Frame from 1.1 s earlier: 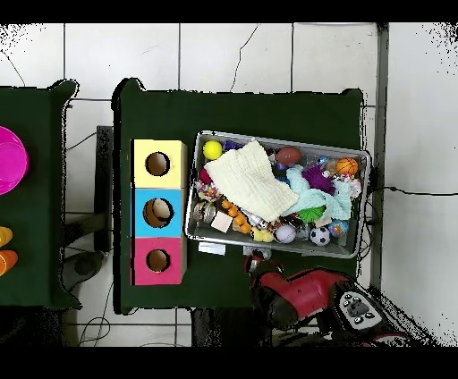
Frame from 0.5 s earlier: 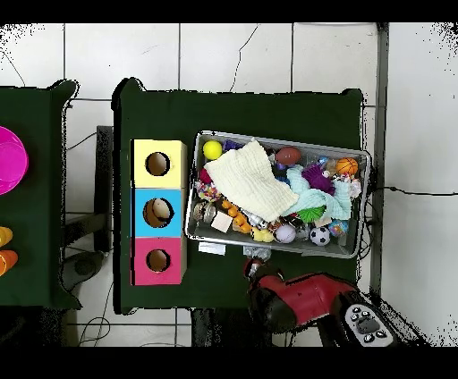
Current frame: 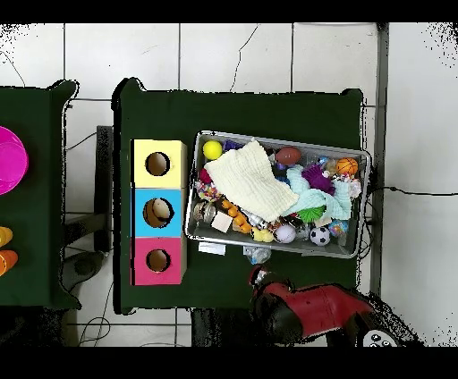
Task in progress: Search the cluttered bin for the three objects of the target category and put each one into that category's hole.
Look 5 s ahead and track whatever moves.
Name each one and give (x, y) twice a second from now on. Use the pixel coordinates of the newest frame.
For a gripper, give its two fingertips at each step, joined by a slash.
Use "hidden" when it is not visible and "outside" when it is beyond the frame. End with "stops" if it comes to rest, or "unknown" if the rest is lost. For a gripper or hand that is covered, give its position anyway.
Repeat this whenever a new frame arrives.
robot gripper: (254, 266)/(268, 270) (243, 269)/(257, 274) (230, 270)/(243, 276) (232, 274)/(248, 281) (238, 278)/(259, 284) (252, 273)/(271, 282) (262, 273)/(281, 281) (264, 278)/(282, 285) (259, 280)/(278, 287) (255, 277)/(275, 284) (253, 273)/(272, 281)

